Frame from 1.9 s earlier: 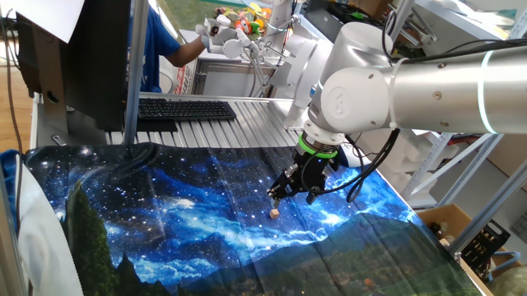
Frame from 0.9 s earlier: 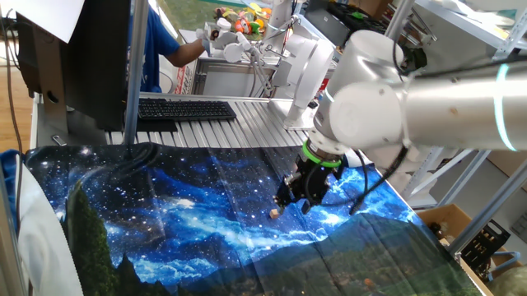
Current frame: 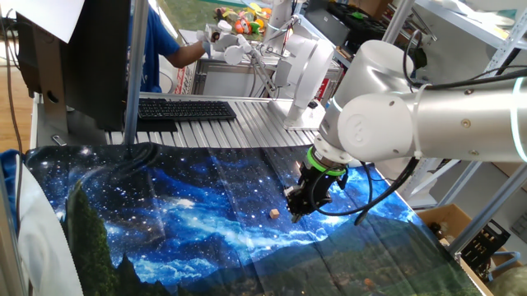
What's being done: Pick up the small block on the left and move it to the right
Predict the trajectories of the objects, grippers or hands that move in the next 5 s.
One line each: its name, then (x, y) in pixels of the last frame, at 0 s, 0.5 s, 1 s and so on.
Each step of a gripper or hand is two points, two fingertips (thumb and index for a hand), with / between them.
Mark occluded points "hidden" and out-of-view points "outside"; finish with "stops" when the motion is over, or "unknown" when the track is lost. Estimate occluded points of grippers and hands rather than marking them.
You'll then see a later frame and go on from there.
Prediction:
black robot gripper: (292, 220)/(295, 222) (291, 220)/(294, 222) (291, 219)/(294, 220) (288, 202)/(291, 203) (284, 180)/(287, 181) (281, 161)/(283, 162) (282, 165)/(285, 166) (284, 169)/(286, 170) (285, 173)/(287, 174) (286, 177)/(288, 178) (287, 178)/(289, 179)
gloved human hand: (210, 40)/(206, 34) (210, 40)/(206, 34) (211, 39)/(207, 33) (208, 33)/(204, 27) (208, 29)/(204, 23) (209, 26)/(205, 20) (210, 28)/(206, 21) (210, 30)/(206, 23) (211, 32)/(207, 25) stops

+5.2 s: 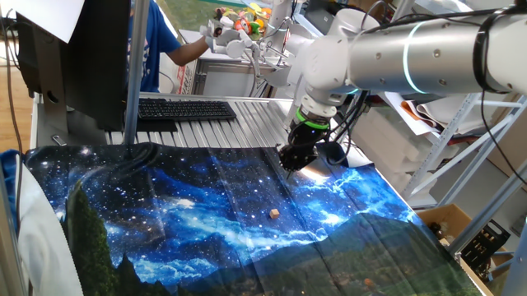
black robot gripper: (287, 178)/(289, 178) (287, 178)/(289, 179) (286, 177)/(288, 178) (286, 178)/(289, 179) (286, 182)/(288, 183) (283, 188)/(285, 188) (280, 192)/(282, 193) (277, 196)/(279, 197) (275, 199)/(277, 200) stops
gloved human hand: (212, 35)/(207, 28) (213, 28)/(208, 21) (219, 8)/(213, 2) (222, 8)/(216, 2) (222, 13)/(217, 6) (221, 19)/(216, 12) (219, 23)/(214, 16) (218, 27)/(213, 20) (217, 29)/(212, 22) stops

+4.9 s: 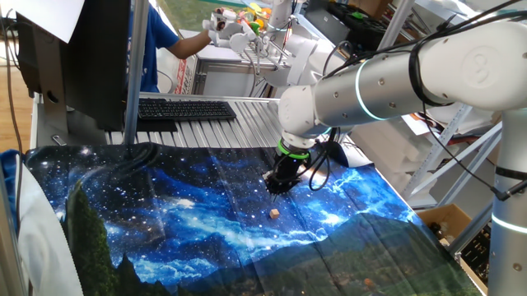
small wooden block: (274, 214) (274, 214) (274, 214) (274, 214) (274, 214) (274, 214) (274, 214) (274, 214) (275, 213) (280, 207) (283, 202)
black robot gripper: (273, 201)/(275, 201) (271, 202)/(276, 204) (269, 203)/(278, 207) (266, 204)/(279, 209) (266, 208)/(280, 213) (266, 210)/(279, 214) (270, 212)/(278, 215) (271, 211)/(278, 215) (272, 210)/(278, 213) (276, 205)/(283, 208) (280, 200)/(286, 202)

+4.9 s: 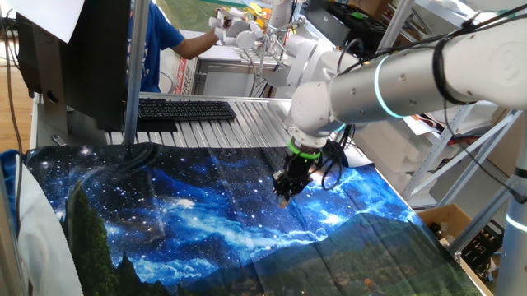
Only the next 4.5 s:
small wooden block: (283, 203) (282, 199) (280, 196) (269, 199) (261, 202) (254, 208) (250, 211) (255, 220) (258, 224) (258, 224)
black robot gripper: (280, 201)/(287, 203) (278, 197)/(285, 199) (277, 193)/(284, 196) (266, 196)/(273, 198) (258, 199)/(265, 202) (251, 204)/(258, 207) (247, 208)/(254, 211) (241, 211)/(255, 215) stops
gloved human hand: (221, 28)/(217, 21) (219, 23)/(214, 16) (216, 19)/(211, 12) (207, 18)/(203, 11) (200, 20)/(196, 12) (197, 23)/(193, 15) (194, 26)/(191, 18) (192, 29)/(189, 22) stops

